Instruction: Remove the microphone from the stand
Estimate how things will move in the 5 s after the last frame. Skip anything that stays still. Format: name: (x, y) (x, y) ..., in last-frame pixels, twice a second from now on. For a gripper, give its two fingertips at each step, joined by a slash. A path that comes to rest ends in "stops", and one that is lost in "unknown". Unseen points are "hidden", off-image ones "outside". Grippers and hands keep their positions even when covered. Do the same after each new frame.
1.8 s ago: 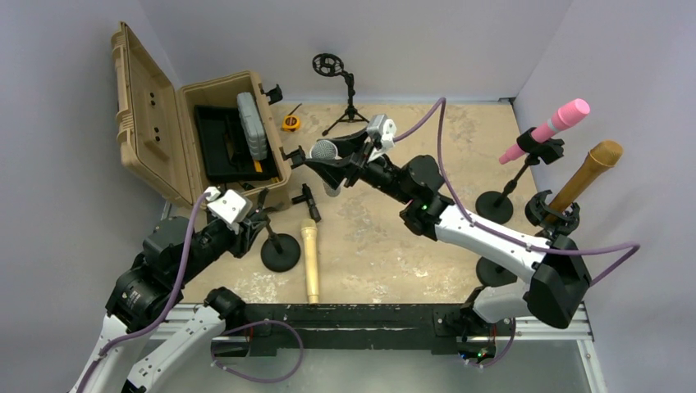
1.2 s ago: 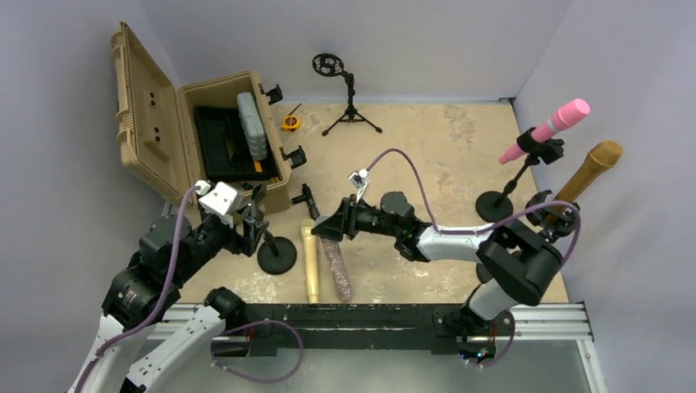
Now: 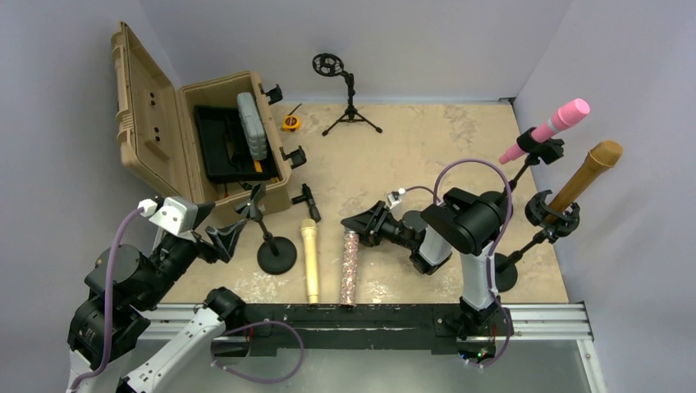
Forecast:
glitter microphone: (349, 265) (336, 262) (317, 261) (316, 261) (316, 261) (316, 261) (321, 261) (325, 261) (328, 261) stops
robot's left gripper: (217, 203)/(245, 218) (213, 197)/(244, 213) (231, 195)/(256, 206) (241, 196)/(256, 202) (251, 191)/(255, 192) (258, 196)/(261, 196) (259, 208)/(261, 207) (242, 235)/(253, 230) (214, 185)/(242, 181) (230, 178)/(259, 182) (228, 182)/(257, 186)
robot's right gripper: (341, 223)/(344, 230) (340, 225)/(346, 234) (338, 218)/(344, 223) (337, 214)/(345, 215) (337, 211)/(345, 212) (330, 211)/(339, 208) (315, 192)/(325, 182) (297, 206)/(305, 186) (255, 239)/(270, 209) (259, 247)/(281, 219) (256, 253)/(276, 230)

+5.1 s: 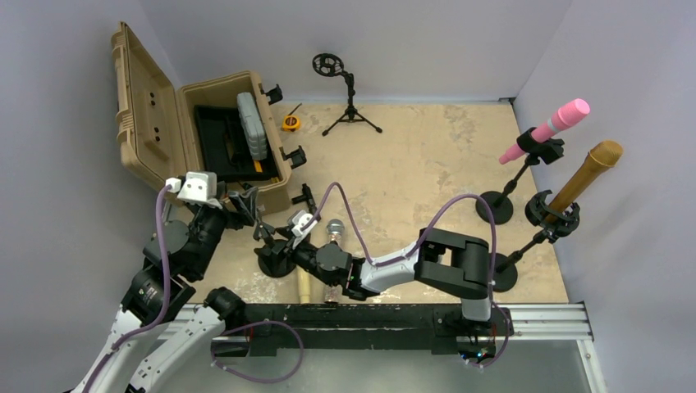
black round-base stand with spring clip: (272, 244) (272, 244) (269, 245) (271, 229) (313, 170) (325, 142) (319, 139) stops
robot's left gripper: (226, 181)/(255, 186) (227, 182)/(254, 185) (227, 181)/(252, 185) (215, 181)/(240, 182) (204, 186)/(231, 184) (209, 186)/(235, 185) (209, 186)/(235, 185) (210, 185)/(237, 185) stops
robot's right gripper: (255, 248)/(275, 229) (261, 235)/(270, 227) (262, 231)/(265, 227) (262, 216)/(266, 213) (327, 144)/(332, 143) (329, 122)/(333, 122) (314, 118)/(325, 117) (318, 125)/(347, 123) (356, 138)/(387, 143) (407, 126)/(435, 145) (461, 95)/(486, 123)

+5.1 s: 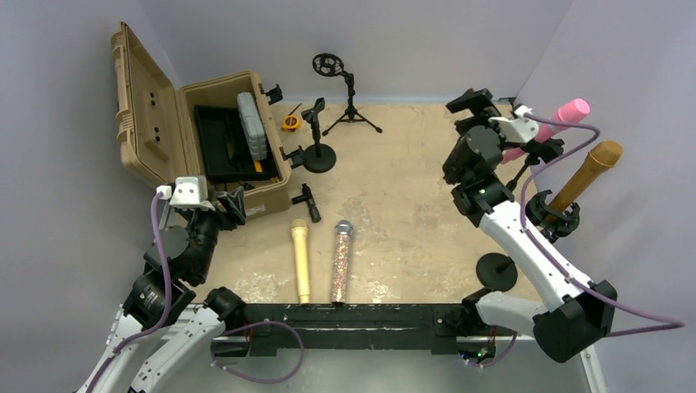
pink microphone: (547, 130) (547, 130) (547, 130) (547, 130) (547, 130) (547, 130) (547, 130) (547, 130) (532, 125) (456, 128) (394, 151)
black round-base stand with ring holder: (515, 177) (515, 177) (515, 177) (515, 177) (515, 177) (515, 177) (515, 177) (515, 177) (508, 175) (451, 167) (401, 177)
robot's left gripper: (215, 186)/(241, 186) (218, 186)/(243, 186) (223, 188)/(248, 189) (218, 192)/(243, 195) (214, 194)/(239, 198) (213, 194)/(238, 198) (211, 194)/(237, 198) (210, 194)/(236, 197) (215, 193)/(241, 196) (241, 189)/(268, 197) (309, 203)/(325, 222)
robot's right gripper: (472, 89)/(497, 120) (521, 79)/(545, 116) (532, 80)/(559, 115) (527, 72)/(557, 104) (529, 72)/(562, 103) (534, 93)/(563, 127) (537, 103)/(562, 135) (562, 105)/(583, 134) (535, 102)/(551, 112) (408, 106)/(423, 100) (359, 153)/(364, 137)

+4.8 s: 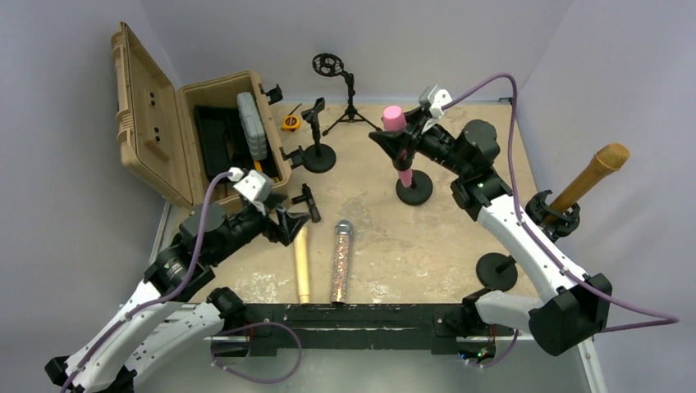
pink microphone: (399, 143) (386, 164) (383, 168) (392, 144) (403, 130) (409, 124) (410, 123) (410, 123) (393, 121) (364, 124) (359, 133)
black round-base stand with ring holder: (410, 173) (387, 182) (381, 185) (388, 176) (395, 171) (399, 168) (399, 168) (399, 168) (386, 170) (365, 172) (365, 177)
robot's left gripper: (288, 196)/(309, 213) (322, 201)/(337, 218) (328, 171)/(348, 192) (349, 158)/(365, 176) (363, 151)/(375, 168) (378, 160)/(390, 176) (358, 151)/(374, 169) (352, 158)/(370, 177) (348, 156)/(367, 176) (331, 138)/(346, 159) (334, 131)/(348, 155)
robot's right gripper: (370, 132)/(380, 120) (356, 171)/(358, 153) (356, 181)/(356, 162) (362, 135)/(376, 117) (377, 123)/(405, 110) (403, 111)/(437, 117) (390, 100)/(423, 113) (410, 118)/(425, 126) (392, 116)/(409, 116) (347, 132)/(359, 118) (343, 142)/(352, 127)

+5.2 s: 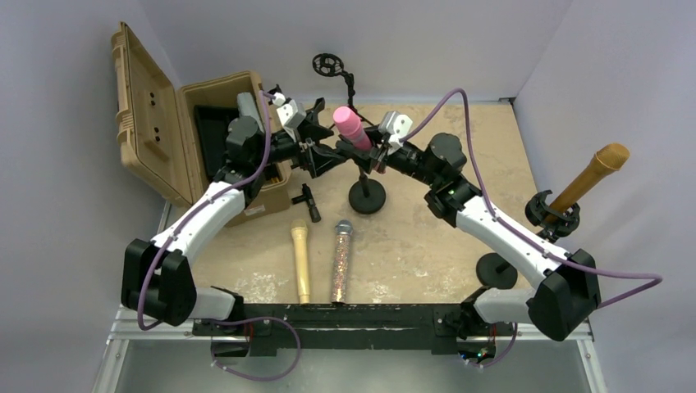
pink microphone: (358, 136) (375, 130) (384, 130) (379, 130) (369, 130) (353, 132) (352, 132) (351, 130) (356, 111) (367, 119) (379, 127)
black round-base stand with ring holder: (365, 178) (371, 179) (373, 178) (372, 178) (365, 178) (353, 177) (353, 177) (352, 177) (352, 176) stops
robot's left gripper: (333, 133)/(344, 157) (334, 135)/(344, 160) (333, 138)/(344, 163) (344, 147)/(356, 171) (341, 143)/(355, 166) (341, 125)/(347, 150) (350, 132)/(351, 157) (346, 146)/(347, 154) (345, 144)/(347, 159) (344, 135)/(351, 165) (323, 109)/(345, 133)
robot's right gripper: (343, 146)/(352, 131) (347, 137)/(369, 113) (358, 118)/(394, 106) (357, 117)/(389, 119) (361, 122)/(369, 120) (347, 135)/(356, 128) (346, 134)/(355, 127) (347, 131)/(357, 124) (351, 107)/(362, 101) (444, 49)/(457, 50) (400, 94)/(411, 94)

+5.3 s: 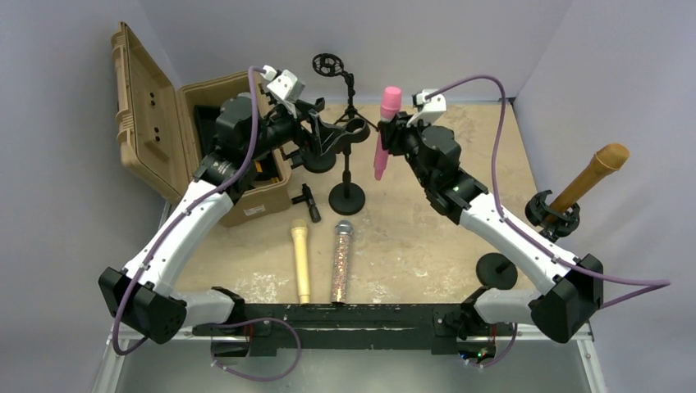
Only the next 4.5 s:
pink microphone: (386, 131) (366, 193) (364, 204) (364, 207) (363, 209) (362, 213) (363, 225) (364, 239) (365, 254) (361, 257)
robot's left gripper: (319, 109)/(343, 128) (328, 121)/(351, 133) (324, 124)/(352, 142) (329, 100)/(356, 114) (333, 119)/(349, 126) (336, 124)/(349, 128) (335, 141)/(347, 143) (326, 151)/(349, 154) (307, 133)/(340, 144) (297, 137)/(329, 152)
robot's right gripper: (382, 123)/(392, 122) (361, 184)/(369, 182) (360, 194)/(367, 192) (360, 199)/(366, 197) (359, 200)/(366, 197) (358, 203)/(364, 201) (358, 213)/(365, 212) (360, 226)/(366, 225) (360, 246)/(366, 245) (352, 243)/(360, 243)

